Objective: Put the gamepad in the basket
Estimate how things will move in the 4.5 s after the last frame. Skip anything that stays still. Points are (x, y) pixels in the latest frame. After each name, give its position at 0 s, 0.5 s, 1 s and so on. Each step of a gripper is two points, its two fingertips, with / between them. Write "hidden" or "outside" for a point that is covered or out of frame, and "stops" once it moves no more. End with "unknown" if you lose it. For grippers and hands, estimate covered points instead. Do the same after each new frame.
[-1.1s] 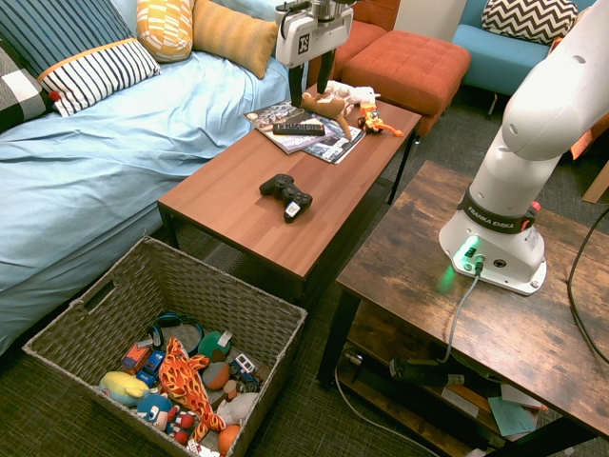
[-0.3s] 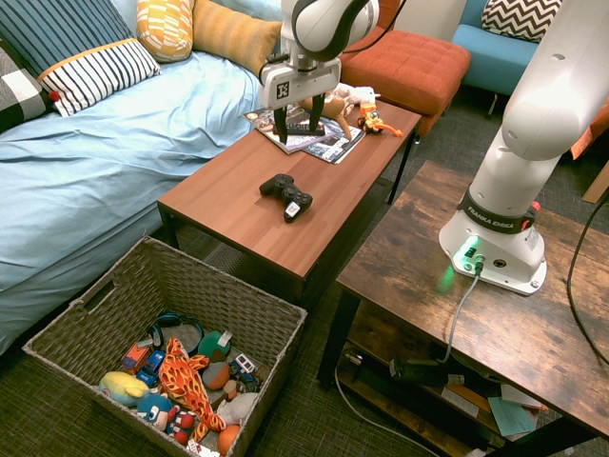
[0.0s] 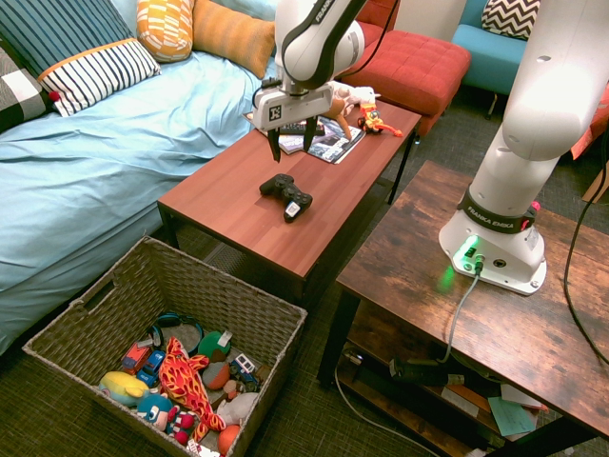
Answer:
black gamepad: (286, 196) (286, 196) (286, 196) (286, 196) (282, 191) (263, 184) (230, 229) (198, 275) (190, 321) (186, 340)
robot gripper: (277, 162)/(306, 151) (274, 186)/(303, 175) (275, 203)/(303, 192) (275, 206)/(302, 195) (275, 198)/(295, 190) (255, 193)/(275, 184) (220, 237)/(239, 224) (186, 282)/(204, 266) (180, 330)/(199, 312) (172, 348)/(198, 326)

